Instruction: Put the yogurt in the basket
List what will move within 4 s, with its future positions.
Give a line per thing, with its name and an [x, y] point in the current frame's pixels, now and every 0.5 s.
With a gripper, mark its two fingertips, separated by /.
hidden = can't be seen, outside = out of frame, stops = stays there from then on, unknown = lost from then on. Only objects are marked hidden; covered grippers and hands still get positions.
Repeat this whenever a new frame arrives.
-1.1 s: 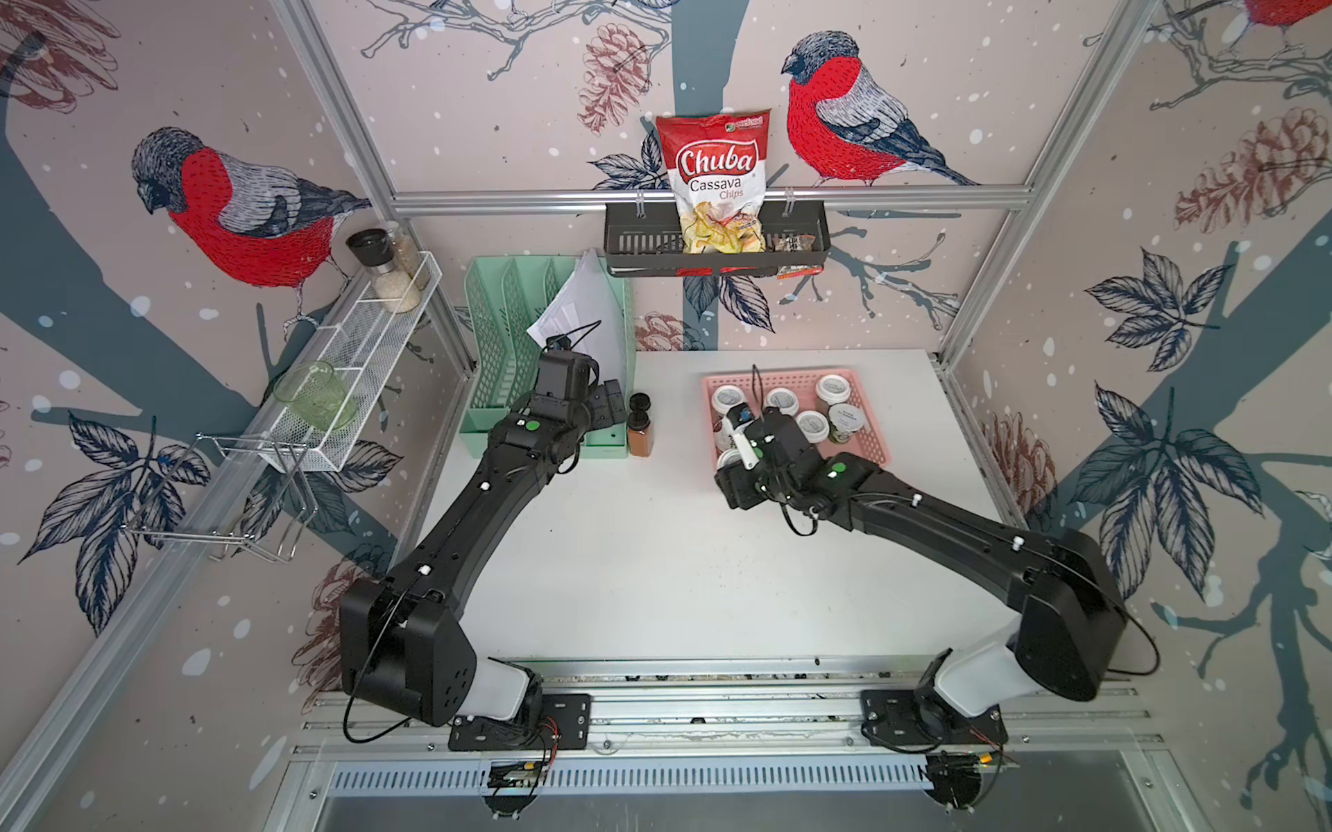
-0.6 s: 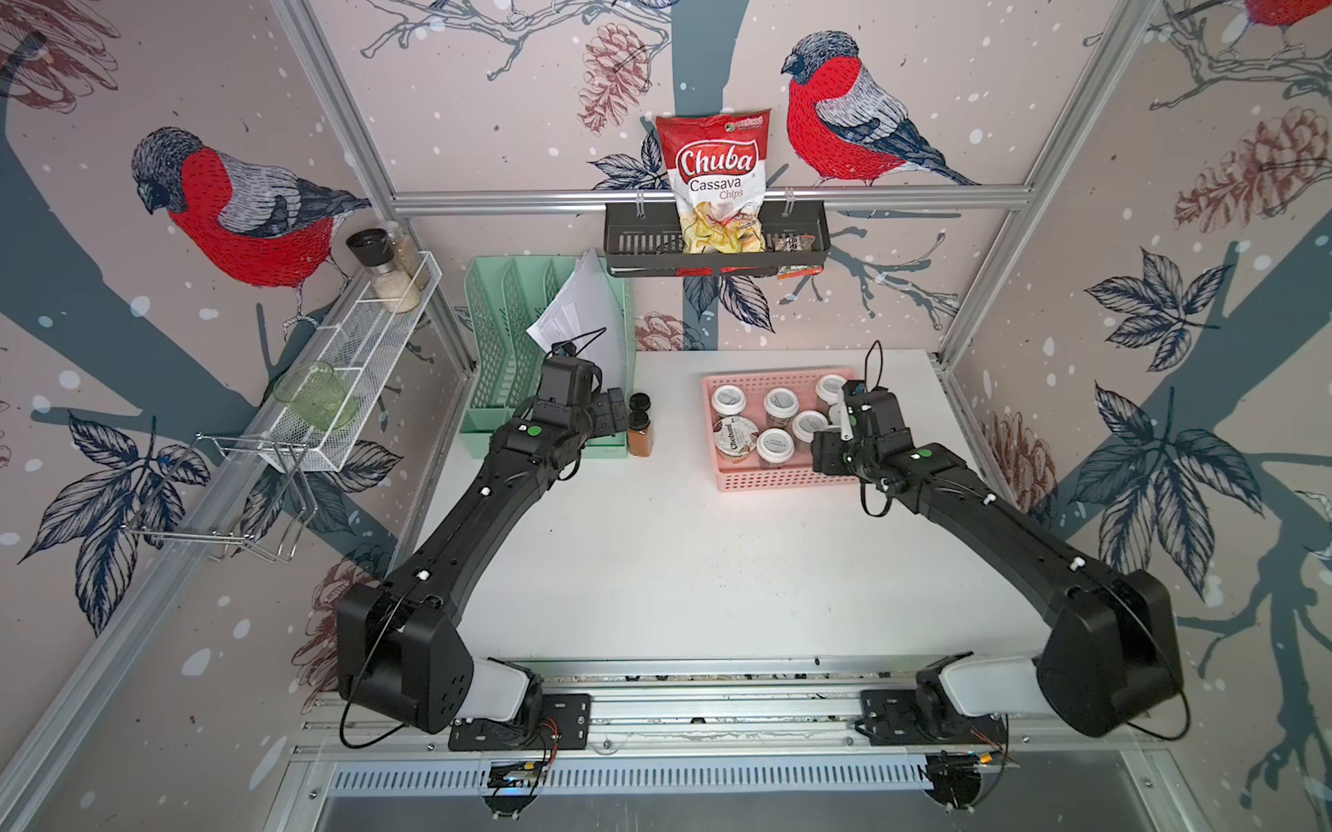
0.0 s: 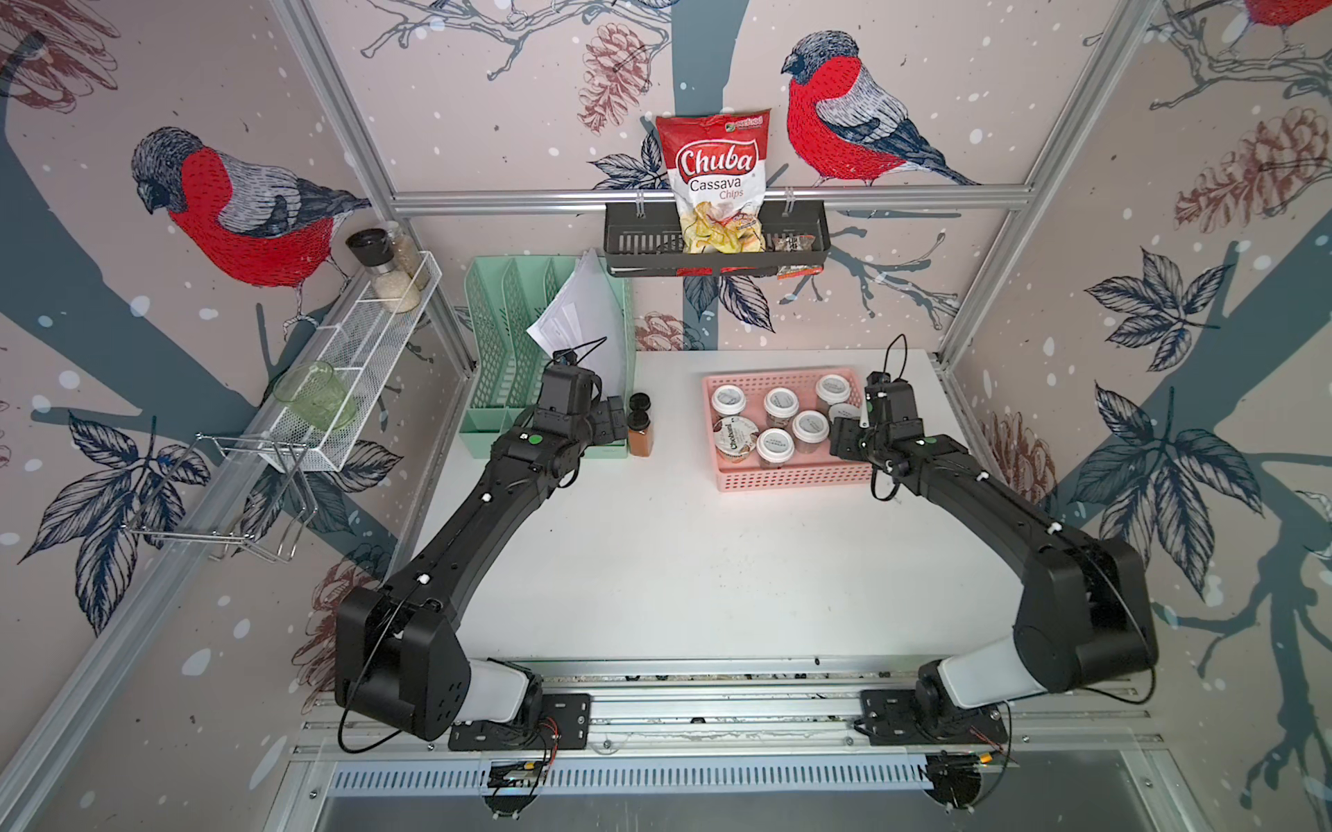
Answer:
robot's left gripper: [566, 416]/[617, 409] [564, 417]/[615, 409] [562, 416]/[614, 409] [562, 416]/[614, 409] [561, 416]/[612, 408] [561, 416]/[612, 408] [555, 414]/[607, 406] [534, 465]/[585, 461] [520, 483]/[568, 481]
robot's right gripper: [834, 433]/[872, 438] [835, 435]/[872, 440] [830, 446]/[866, 452] [827, 443]/[863, 449] [825, 442]/[864, 449] [828, 438]/[873, 445] [843, 405]/[896, 416] [874, 449]/[929, 460] [897, 475]/[950, 490]

